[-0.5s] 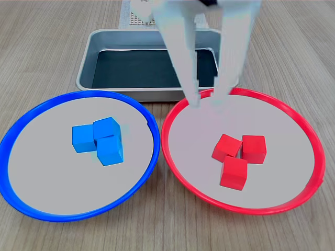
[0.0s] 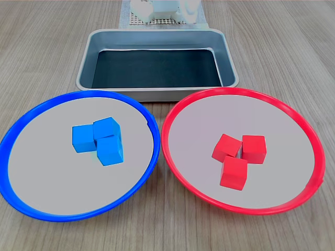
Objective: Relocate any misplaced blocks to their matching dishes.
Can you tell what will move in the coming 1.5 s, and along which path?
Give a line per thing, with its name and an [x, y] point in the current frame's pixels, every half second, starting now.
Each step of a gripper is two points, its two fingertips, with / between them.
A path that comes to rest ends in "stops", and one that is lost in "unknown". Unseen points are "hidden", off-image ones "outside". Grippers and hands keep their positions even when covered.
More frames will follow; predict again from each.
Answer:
white robot gripper: [189, 22]/[192, 15] [167, 25]/[166, 17] [166, 39]/[165, 33] [165, 50]/[164, 46]

